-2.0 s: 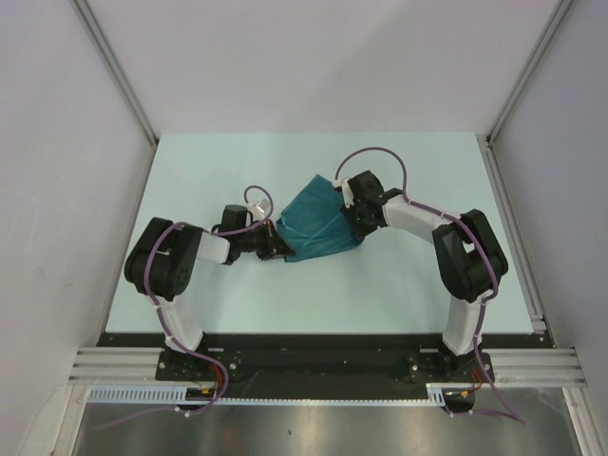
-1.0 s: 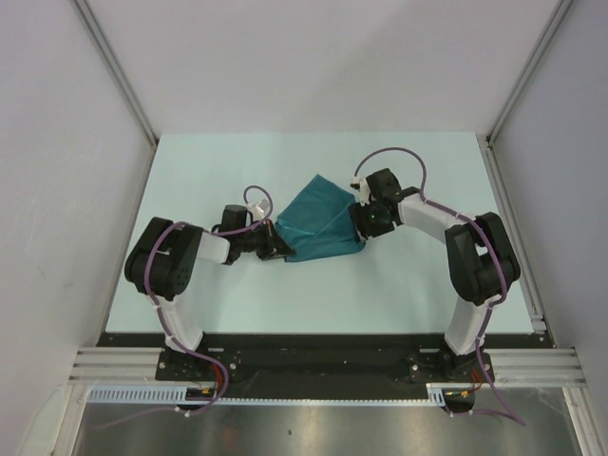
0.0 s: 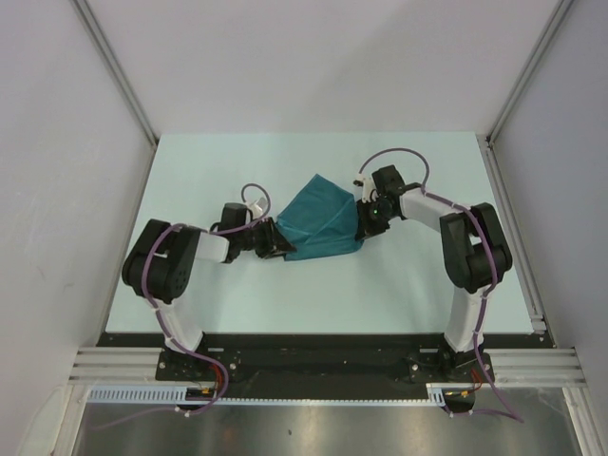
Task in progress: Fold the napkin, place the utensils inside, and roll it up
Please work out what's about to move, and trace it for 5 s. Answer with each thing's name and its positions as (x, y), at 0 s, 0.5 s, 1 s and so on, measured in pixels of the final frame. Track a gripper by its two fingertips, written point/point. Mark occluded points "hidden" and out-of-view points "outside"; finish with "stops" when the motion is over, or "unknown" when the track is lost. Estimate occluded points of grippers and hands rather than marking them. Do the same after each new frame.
robot's left gripper: (291, 251)/(295, 249) (282, 251)/(293, 246) (276, 257)/(292, 251) (282, 249)/(299, 245) (281, 248)/(299, 245) (279, 252)/(298, 251) (282, 254)/(300, 254) (282, 253)/(296, 253) (282, 249)/(292, 249) (290, 248)/(290, 248) (294, 249)/(294, 249)
robot's right gripper: (359, 238)/(359, 238) (359, 239)/(359, 239) (359, 239)/(359, 239) (358, 240)/(358, 240) (358, 241)/(358, 241) (357, 242)/(358, 242) (357, 241)/(358, 241) (357, 242)/(358, 242) (357, 242)/(358, 242) (357, 241)/(357, 241) (359, 229)/(374, 227)

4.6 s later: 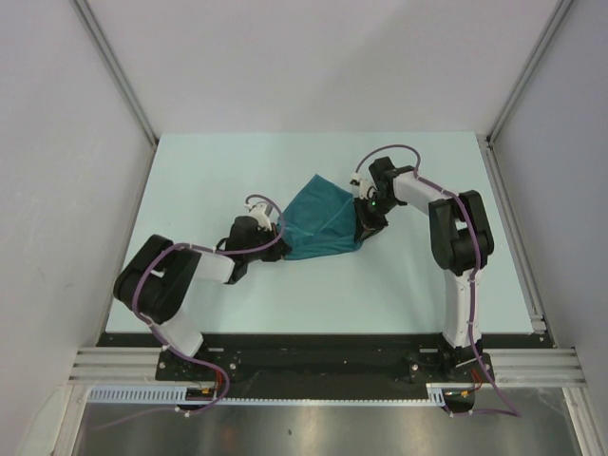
robot's left gripper: (291, 249)/(291, 249) (293, 250)/(293, 250) (290, 253)/(290, 253) (291, 253)/(291, 253) (292, 254)/(292, 254) (292, 253)/(293, 252) (276, 248)/(292, 239) (259, 253)/(278, 245) (268, 254)/(290, 252) (273, 244)/(295, 247) (290, 240)/(310, 251)
robot's right gripper: (356, 241)/(358, 241) (362, 223)/(378, 219) (313, 257)/(323, 243) (315, 262)/(320, 253) (312, 258)/(316, 251) (311, 256)/(311, 256) stops

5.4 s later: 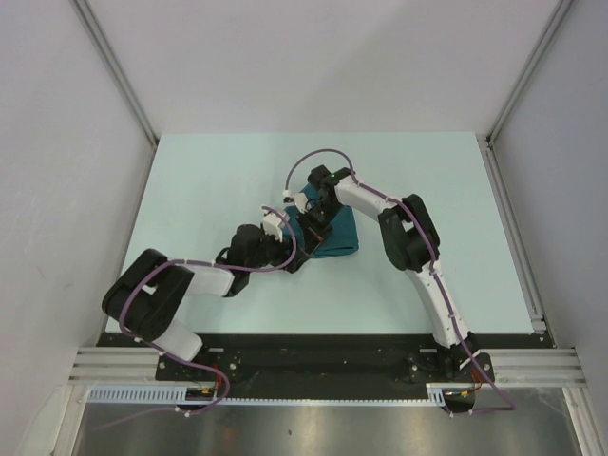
robot's left gripper: (291, 246)/(309, 255) (291, 249)/(301, 253) (297, 245)/(299, 246) stops
robot's right gripper: (307, 256)/(307, 256) (308, 256)/(308, 256) (309, 253)/(310, 252) (335, 210)/(344, 206) (338, 233)/(347, 231) (336, 240)/(345, 238) (336, 247)/(346, 245) (339, 242)/(349, 240) (342, 235)/(353, 233) (337, 256)/(349, 245) (343, 254)/(352, 240)

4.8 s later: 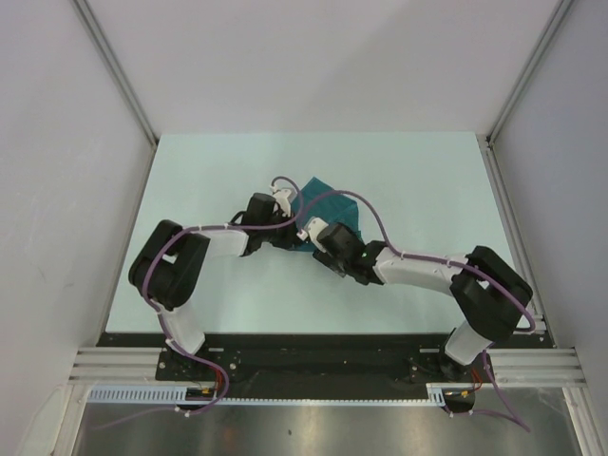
teal cloth napkin: (325, 219) (325, 217) (325, 217) (322, 219) (317, 225) (316, 229) (317, 231) stops
robot's left gripper: (302, 243)/(302, 244) (302, 243)/(302, 243) (302, 243)/(302, 243) (295, 242)/(306, 243) (264, 243)/(283, 240) (258, 243)/(278, 239) (268, 243)/(287, 240) (278, 242)/(284, 241) (283, 244)/(283, 244) stops
robot's right gripper: (339, 259)/(350, 246) (348, 260)/(354, 246) (344, 248)/(346, 244) (341, 250)/(341, 250) (331, 262)/(331, 262) (329, 263)/(329, 263) (327, 266)/(327, 266) (326, 267)/(326, 267) (329, 265)/(331, 263) (319, 253)/(327, 239) (308, 264)/(315, 250)

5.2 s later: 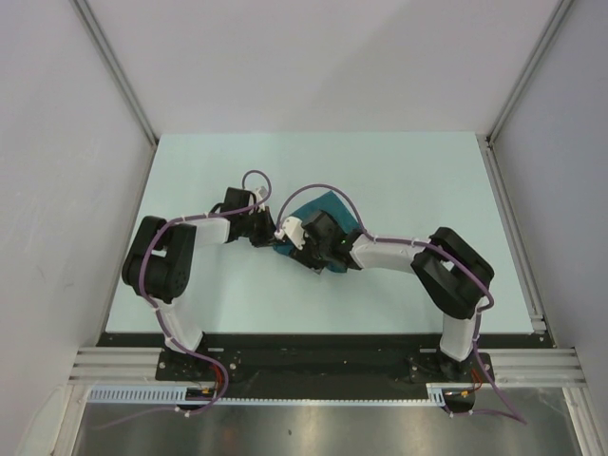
robot's left gripper: (285, 243)/(285, 243) (281, 242)/(291, 239) (262, 242)/(280, 238) (287, 246)/(303, 247) (301, 244)/(314, 243) (303, 241)/(315, 241) (299, 240)/(312, 238) (297, 240)/(311, 239) stops
robot's right gripper: (308, 262)/(315, 248) (314, 254)/(314, 254) (314, 259)/(314, 259) (315, 259)/(315, 259) (315, 259)/(315, 259) (315, 259)/(315, 259) (315, 259)/(315, 259) (320, 252)/(327, 248) (338, 264)/(348, 255) (337, 269)/(343, 263) (347, 250)/(347, 250)

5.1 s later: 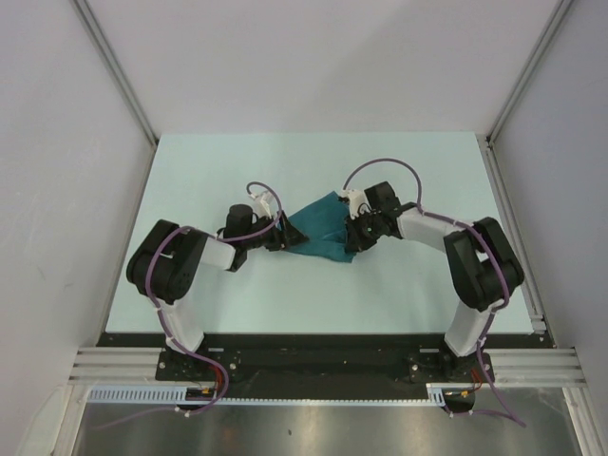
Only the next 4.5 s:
teal cloth napkin: (323, 230) (323, 230) (323, 230) (322, 229) (321, 229) (321, 231) (326, 234) (327, 238) (327, 241) (328, 244)
robot's left gripper: (294, 240)/(307, 238) (293, 240)/(306, 237) (292, 240)/(305, 237) (292, 240)/(305, 237) (292, 239)/(304, 236) (288, 235)/(302, 231) (268, 230)/(284, 226) (274, 237)/(289, 232) (287, 242)/(287, 242) (287, 245)/(287, 245)
robot's right gripper: (346, 250)/(346, 250) (341, 250)/(348, 247) (323, 258)/(333, 243) (318, 261)/(326, 246) (318, 252)/(326, 239) (318, 250)/(319, 249) (320, 254)/(321, 252) (319, 260)/(320, 260) (321, 262)/(321, 262) (316, 259)/(325, 251)

